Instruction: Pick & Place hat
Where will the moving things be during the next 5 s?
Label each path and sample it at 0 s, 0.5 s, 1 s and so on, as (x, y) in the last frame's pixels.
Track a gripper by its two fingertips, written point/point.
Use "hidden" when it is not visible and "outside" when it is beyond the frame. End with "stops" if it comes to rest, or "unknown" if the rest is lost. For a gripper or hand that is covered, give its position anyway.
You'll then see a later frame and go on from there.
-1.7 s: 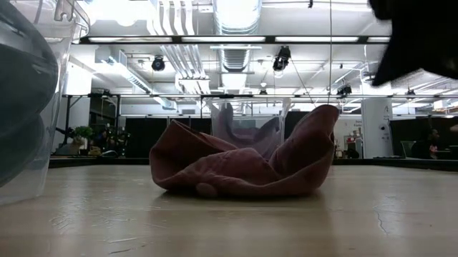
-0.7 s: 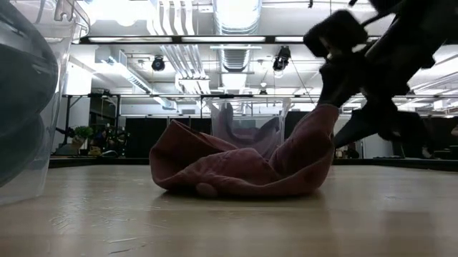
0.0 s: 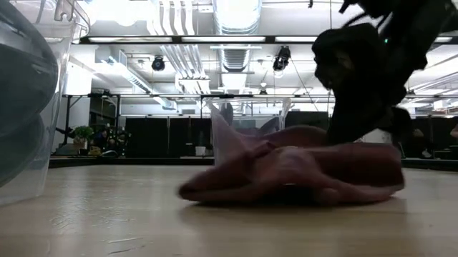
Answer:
red cap: (297, 170) (291, 124) (286, 78) (281, 50) (278, 50) (279, 19) (284, 2) (293, 0) (302, 0) (311, 1) (318, 5)
robot's left gripper: outside outside outside (235, 7)/outside (241, 6)/(241, 5) outside outside outside outside outside outside
robot's right gripper: (326, 150)/(327, 150) (307, 61)/(308, 62) (297, 18)/(297, 18) (291, 5)/(291, 6) (289, 9)/(290, 9) (311, 13)/(315, 18) outside outside outside outside outside

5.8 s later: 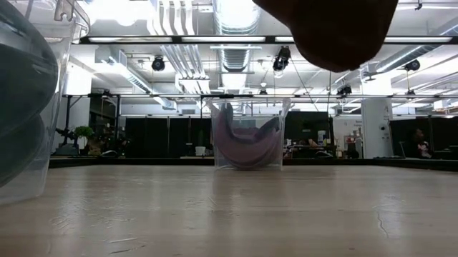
red cap: (329, 11) (325, 11) (320, 12) (311, 13) (296, 17) (259, 29) (238, 51) (250, 94) (250, 105) (250, 109) (250, 109)
robot's left gripper: outside outside outside outside outside (219, 4)/(220, 4) (211, 33)/(211, 33) (224, 69)/(224, 69) (229, 83)/(229, 86) (219, 49)/(223, 54) outside
robot's right gripper: outside outside outside outside outside outside outside outside (319, 14)/(319, 11) (321, 29)/(323, 26) (318, 33)/(318, 33)

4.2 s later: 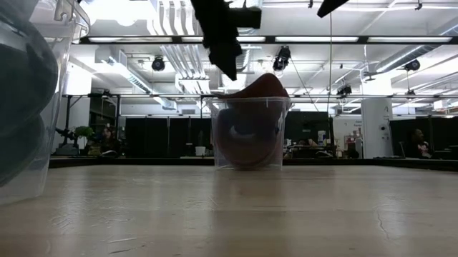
robot's left gripper: (227, 75)/(229, 80) (222, 42)/(224, 42) outside outside outside outside (86, 39)/(86, 39) (84, 57)/(84, 57) stops
robot's right gripper: (319, 16)/(319, 14) (322, 35)/(322, 35) (325, 13)/(325, 13) (367, 13)/(367, 13) (387, 24)/(387, 24) (404, 37)/(404, 37) (398, 38)/(398, 38) stops

